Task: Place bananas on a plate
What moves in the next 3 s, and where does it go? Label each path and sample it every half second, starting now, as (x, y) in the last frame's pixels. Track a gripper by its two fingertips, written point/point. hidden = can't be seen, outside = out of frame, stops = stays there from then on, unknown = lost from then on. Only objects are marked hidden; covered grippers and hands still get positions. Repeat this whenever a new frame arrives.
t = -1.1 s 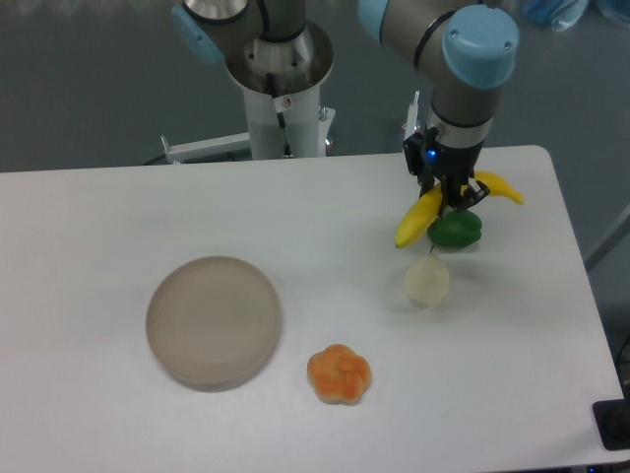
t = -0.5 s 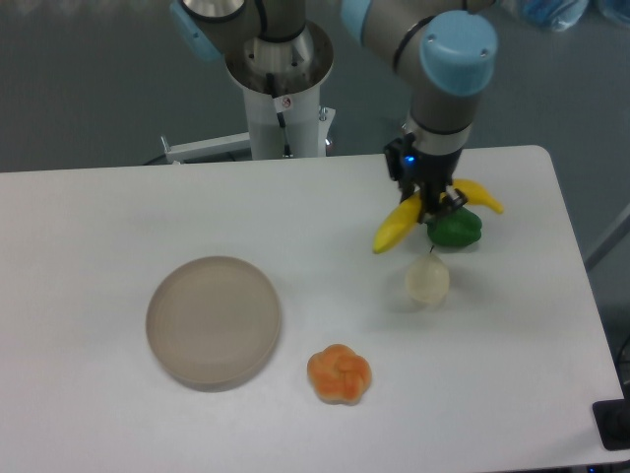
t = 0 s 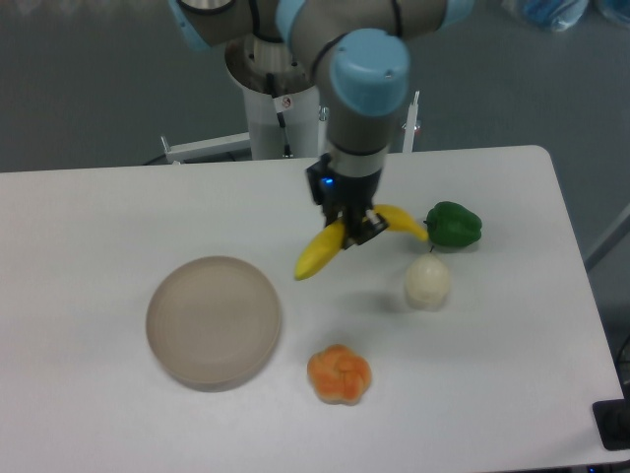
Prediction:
yellow banana: (355, 233) (268, 289) (227, 319) (227, 324) stops
gripper: (348, 239)/(338, 229) (254, 300)/(245, 289) (217, 325)/(205, 315) (225, 328)/(192, 297) (300, 307)/(258, 276) (424, 255)/(380, 223) (450, 239)/(407, 207)

